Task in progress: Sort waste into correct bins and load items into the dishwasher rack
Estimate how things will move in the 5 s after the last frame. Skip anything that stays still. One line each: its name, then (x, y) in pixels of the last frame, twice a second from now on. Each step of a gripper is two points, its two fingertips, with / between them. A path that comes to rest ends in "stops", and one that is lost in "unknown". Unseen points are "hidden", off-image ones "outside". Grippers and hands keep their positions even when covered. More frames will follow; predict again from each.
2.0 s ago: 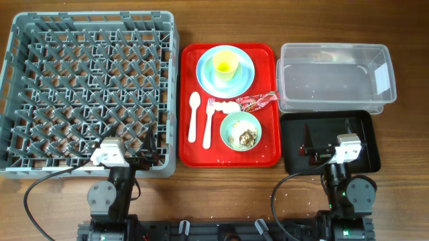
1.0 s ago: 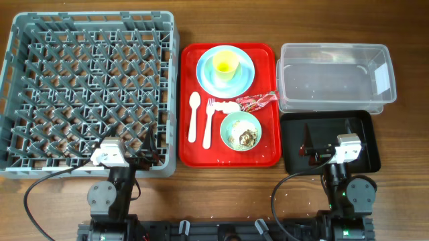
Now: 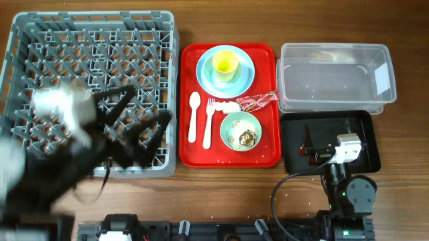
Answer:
white plastic fork: (208, 123) (208, 123) (208, 123) (208, 123) (208, 123) (209, 123) (210, 123) hidden hidden (167, 99) hidden
robot's left gripper: (137, 83)/(169, 105) (182, 89)/(184, 88) (203, 114)/(209, 114) (206, 123)/(210, 123) (209, 115)/(212, 115) (208, 119)/(213, 119) (207, 116)/(208, 116) (155, 72)/(157, 72) (160, 78)/(162, 78) (158, 78)/(171, 77) (197, 121)/(197, 121)

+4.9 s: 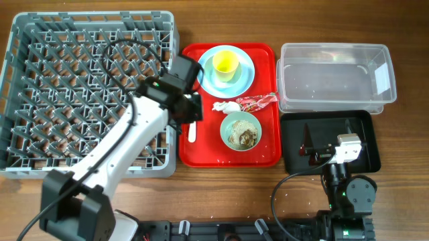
robot's left gripper: (191, 115)/(191, 115) (193, 121)/(199, 121) (193, 120)/(201, 119) (200, 117)/(206, 117) (203, 114)/(203, 114) (171, 76)/(174, 76) (158, 86)/(160, 86) (159, 110)/(174, 111) (168, 109)/(179, 110) (162, 105)/(173, 105) (166, 104)/(172, 104)

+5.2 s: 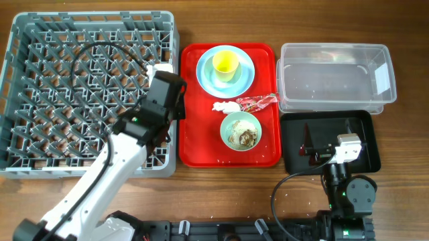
robot's left gripper: (166, 96)/(170, 96) (160, 102)/(167, 101) (155, 93)/(165, 91) (157, 91)/(157, 91) (165, 103)/(165, 103) (166, 96)/(166, 96) (148, 75)/(162, 74) (213, 122)/(237, 130) (216, 114)/(241, 122) outside (248, 44)/(253, 44)

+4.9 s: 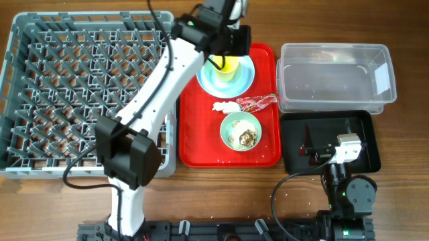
robot's left gripper: (245, 44)/(249, 44) (238, 51)/(243, 52) (235, 62)/(240, 63) (237, 62)/(242, 63) (236, 62)/(238, 63) (234, 67)/(237, 68) (234, 66)/(238, 67) (232, 63)/(238, 64) (233, 65)/(236, 66) (232, 69)/(235, 70) (232, 70)/(236, 71)

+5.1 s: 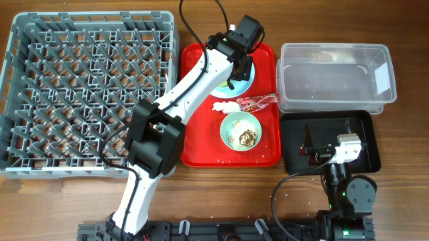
yellow cup: (222, 72) (222, 72) hidden (210, 58) (222, 65) (233, 72) (233, 72) (234, 72) (236, 72) (230, 54) (196, 22)
robot's left gripper: (232, 70)/(236, 71) (232, 71)/(235, 72) (224, 61)/(224, 61) (160, 12)/(160, 12) (191, 42)/(191, 42) (213, 58)/(229, 60) (219, 52)/(229, 54) (227, 66)/(230, 66) (240, 74)/(241, 74) (230, 66)/(230, 66) (186, 20)/(187, 20)

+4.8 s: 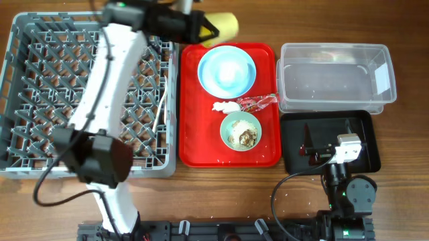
yellow cup: (219, 29) (174, 20) (171, 35) (161, 33) (152, 38) (153, 41) (153, 45) (153, 47) (153, 47) hidden hidden
robot's left gripper: (219, 34)/(219, 34) (171, 25)/(171, 25) (167, 36)/(167, 36) (161, 45)/(161, 45) (154, 56)/(154, 56) (150, 43)/(150, 43) (155, 41)/(155, 41) (149, 36)/(149, 36) (145, 27)/(149, 25) (168, 76)/(176, 75) (167, 77)/(172, 76)

